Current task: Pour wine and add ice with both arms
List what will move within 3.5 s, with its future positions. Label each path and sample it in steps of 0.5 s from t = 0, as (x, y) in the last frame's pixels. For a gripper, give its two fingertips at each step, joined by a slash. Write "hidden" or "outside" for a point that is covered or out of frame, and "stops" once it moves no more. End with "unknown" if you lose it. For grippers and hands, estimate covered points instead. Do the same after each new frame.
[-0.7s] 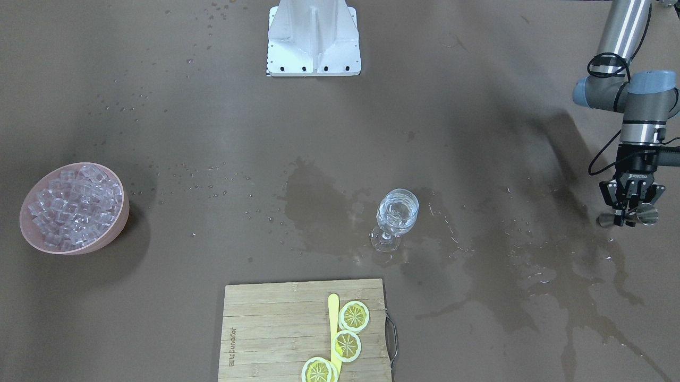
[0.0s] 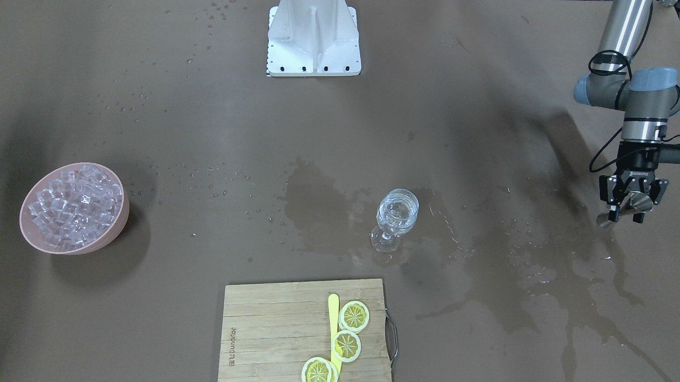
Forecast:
robot's left gripper: (635, 223)/(615, 222) (638, 209)/(603, 205) (648, 193)/(613, 187) outside/(645, 194) outside outside outside outside

